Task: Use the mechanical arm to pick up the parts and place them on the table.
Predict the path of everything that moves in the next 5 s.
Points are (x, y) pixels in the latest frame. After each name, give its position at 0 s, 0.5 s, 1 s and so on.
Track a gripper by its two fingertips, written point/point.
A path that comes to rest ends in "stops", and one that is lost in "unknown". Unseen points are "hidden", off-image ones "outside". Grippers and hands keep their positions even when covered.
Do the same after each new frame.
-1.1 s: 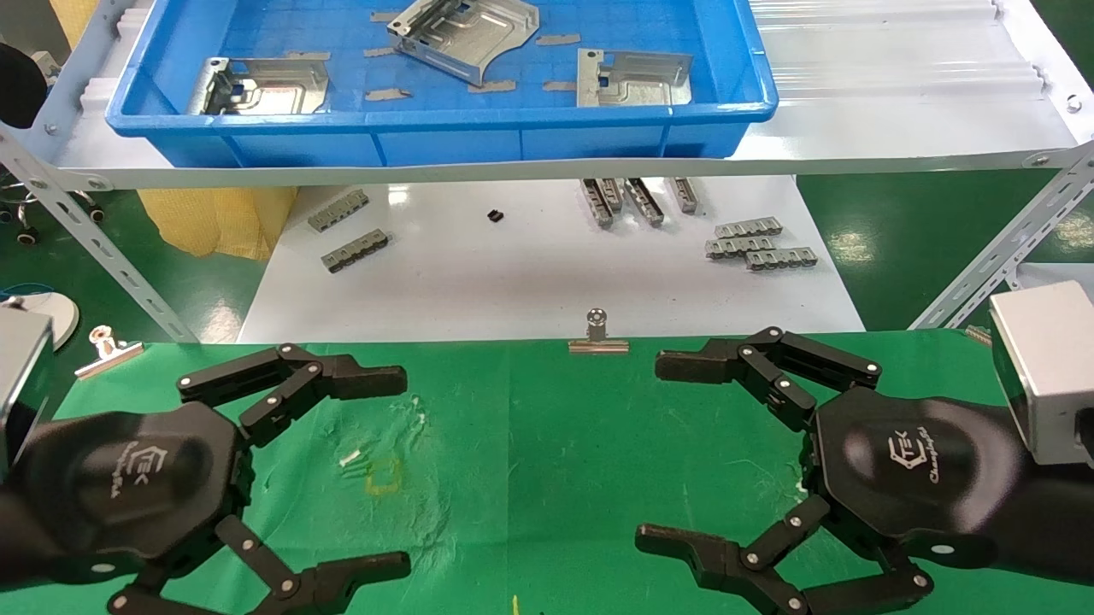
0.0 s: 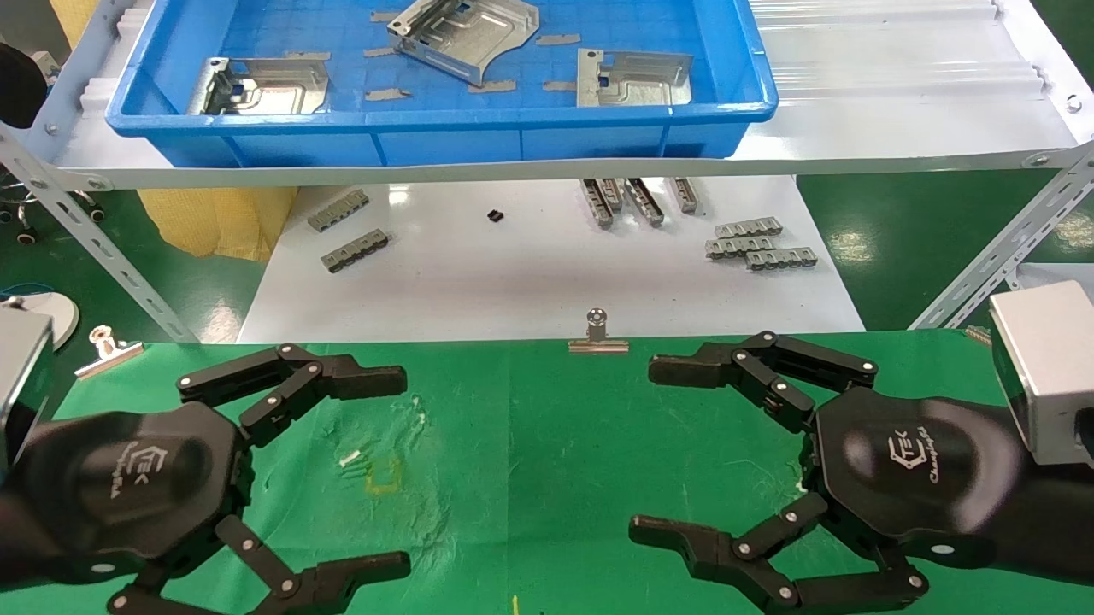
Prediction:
silver stamped metal plate: (465, 34) (465, 34) (465, 34) (465, 34) (465, 34) (465, 34) (465, 34) (466, 32) (474, 24) (469, 25) (435, 174)
robot's left gripper: (405, 540)/(400, 389) (405, 540)/(400, 389) (405, 541)/(400, 389) (411, 466)/(400, 325) (452, 51)/outside outside outside (456, 0)/outside outside outside (430, 100)/(425, 86)
robot's right gripper: (645, 535)/(651, 370) (629, 506)/(636, 388) (618, 466)/(622, 419) (618, 447)/(618, 436) (618, 446)/(618, 437) (618, 446)/(618, 437) (618, 452)/(619, 432) (621, 482)/(626, 405) (637, 522)/(643, 378) (647, 539)/(654, 368) (648, 541)/(654, 367)

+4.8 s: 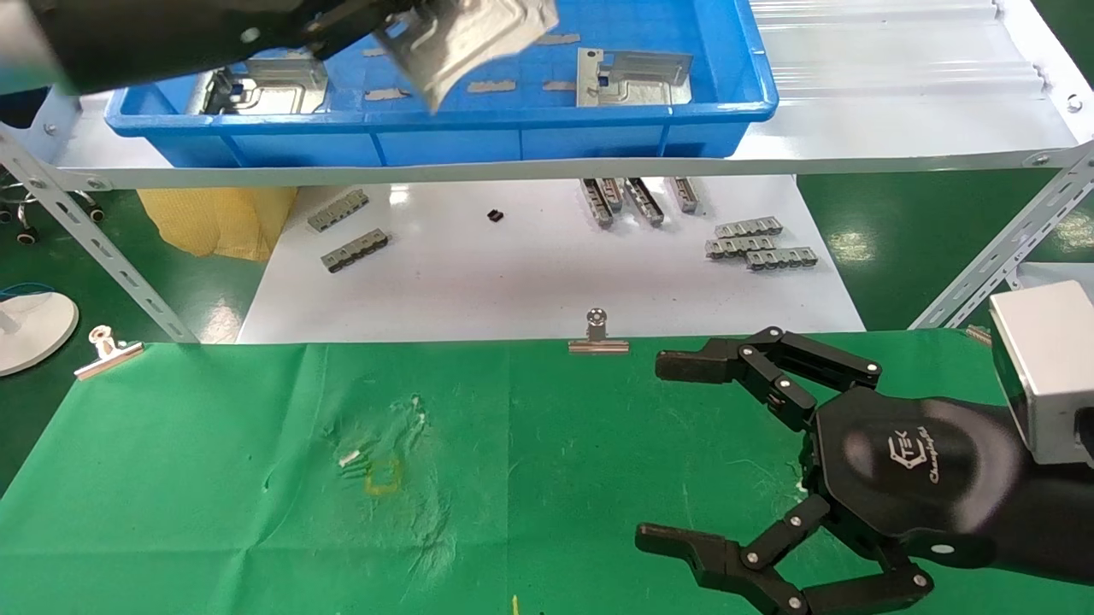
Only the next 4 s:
silver stamped metal plate: (465, 27) (401, 346) (380, 470) (374, 491) (377, 467) stops
robot's left gripper: outside (401, 307)/(399, 293) (387, 472)/(389, 459) (385, 441)/(386, 429) (383, 423)/(383, 403) (383, 435)/(375, 389) (392, 436)/(377, 363) (402, 427)/(383, 341) (405, 436)/(387, 336)

